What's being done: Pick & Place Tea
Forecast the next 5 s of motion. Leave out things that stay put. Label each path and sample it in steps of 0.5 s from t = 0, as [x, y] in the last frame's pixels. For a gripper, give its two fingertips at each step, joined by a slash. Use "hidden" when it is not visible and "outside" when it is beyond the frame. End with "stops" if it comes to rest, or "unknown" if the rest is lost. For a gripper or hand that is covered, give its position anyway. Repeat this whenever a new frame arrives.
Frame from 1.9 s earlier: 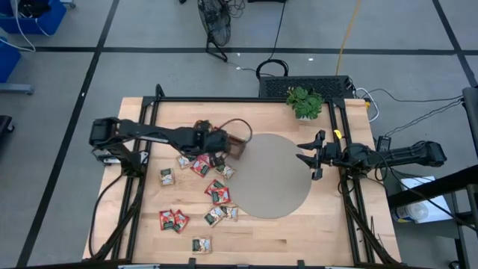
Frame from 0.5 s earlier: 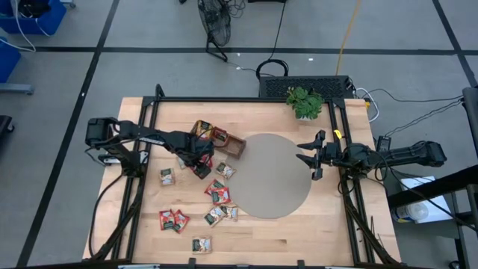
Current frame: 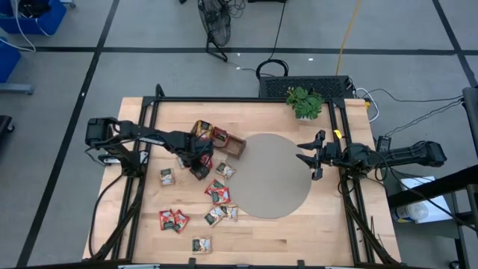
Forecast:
red tea packet: [199, 167] [199, 164] [204, 155] [211, 160] hidden hidden hidden [220, 138] stops
robot's left gripper: [195, 168]/[197, 171] [200, 167]/[201, 167] [210, 133]/[210, 133] [217, 126]/[217, 127] [220, 128]/[220, 128] [221, 129]/[221, 129] [221, 131]/[221, 131] [221, 131]/[221, 132] [222, 129]/[221, 130] [220, 124]/[219, 129] [220, 119]/[220, 124]

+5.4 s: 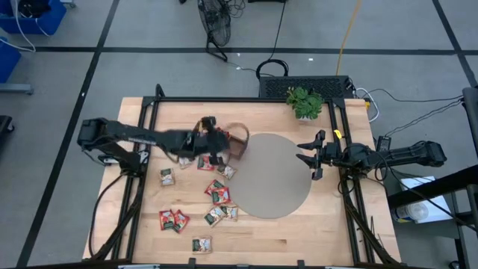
robot's left gripper: [225, 135]/[225, 135] [220, 146]/[220, 146] [220, 142]/[220, 142] [220, 141]/[220, 141] [220, 141]/[220, 141] [221, 140]/[221, 140] [222, 138]/[222, 139] [223, 141]/[223, 143] [219, 150]/[219, 151] [207, 156]/[209, 160] [203, 156]/[207, 164]

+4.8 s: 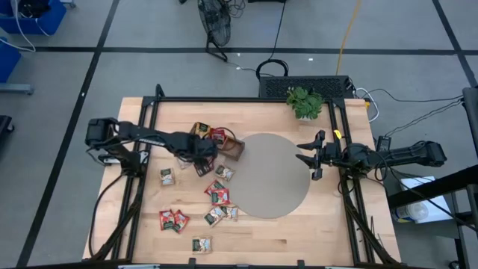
red tea packet: [206, 163] [208, 162] [209, 171] [209, 174] [208, 172] [208, 170] [219, 171] [221, 166] stops
robot's left gripper: [198, 153]/[202, 161] [202, 156]/[207, 163] [203, 170]/[205, 177] [199, 170]/[203, 174] [199, 162]/[203, 165] [210, 163]/[210, 163] [222, 171]/[222, 171] [221, 175]/[221, 176] [217, 167]/[219, 176] [218, 166]/[219, 174] [219, 172]/[219, 174]

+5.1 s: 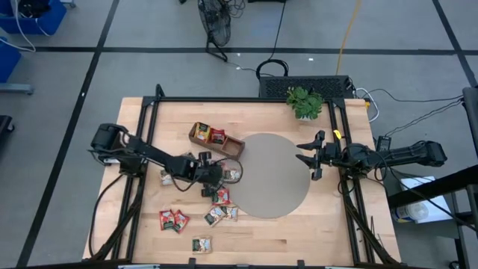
red tea packet: [220, 167] [214, 147] [216, 141] [217, 136] [219, 136] [219, 135] [217, 138] hidden hidden hidden hidden
robot's left gripper: [218, 173]/[218, 175] [216, 152]/[216, 153] [216, 141]/[217, 142] [218, 141]/[219, 143] [218, 140]/[219, 144] [216, 133]/[220, 143] [214, 133]/[217, 142] [221, 134]/[222, 138] [219, 146]/[219, 146] [218, 144]/[218, 144] [218, 149]/[218, 149]

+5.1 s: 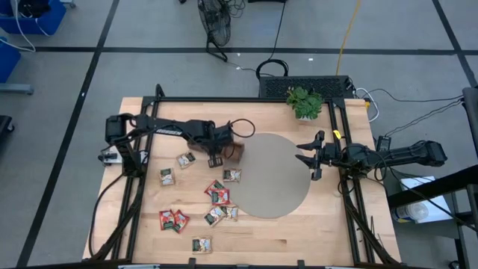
robot's left gripper: [217, 150]/[217, 150] [215, 149]/[215, 149] [214, 151]/[214, 151] [214, 155]/[214, 155] [217, 147]/[217, 147] [217, 142]/[218, 142] [218, 141]/[218, 141] [219, 140]/[219, 141] [221, 130]/[222, 131] [226, 169]/[226, 173] [223, 203]/[220, 213]

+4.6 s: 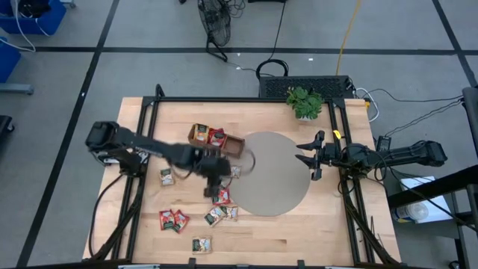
red tea packet: [221, 196] [221, 196] [221, 196] [222, 195] [222, 193] [220, 188] [218, 166] [218, 161] [212, 176] [218, 147] [219, 142]
robot's left gripper: [224, 175]/[224, 181] [220, 206]/[217, 217] [214, 198]/[209, 205] [218, 193]/[213, 200] [219, 193]/[215, 199] [219, 197]/[219, 197] [214, 168]/[214, 168] [210, 159]/[209, 159] [212, 147]/[212, 147] [213, 137]/[213, 137] [213, 138]/[213, 138]

